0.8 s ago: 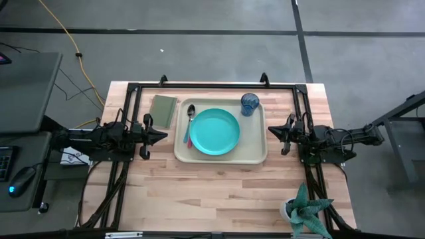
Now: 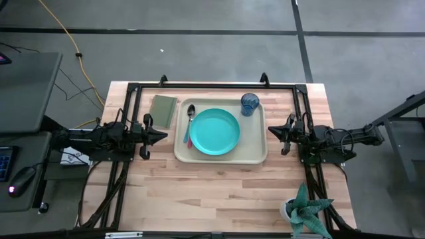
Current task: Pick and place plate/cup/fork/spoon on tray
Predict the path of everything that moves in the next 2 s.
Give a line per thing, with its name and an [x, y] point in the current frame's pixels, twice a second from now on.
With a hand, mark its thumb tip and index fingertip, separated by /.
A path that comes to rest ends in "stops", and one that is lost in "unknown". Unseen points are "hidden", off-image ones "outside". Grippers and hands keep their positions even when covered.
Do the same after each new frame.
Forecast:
human hand: outside outside [1, 185]/[9, 174] [6, 182]/[22, 169] [6, 183]/[22, 171]

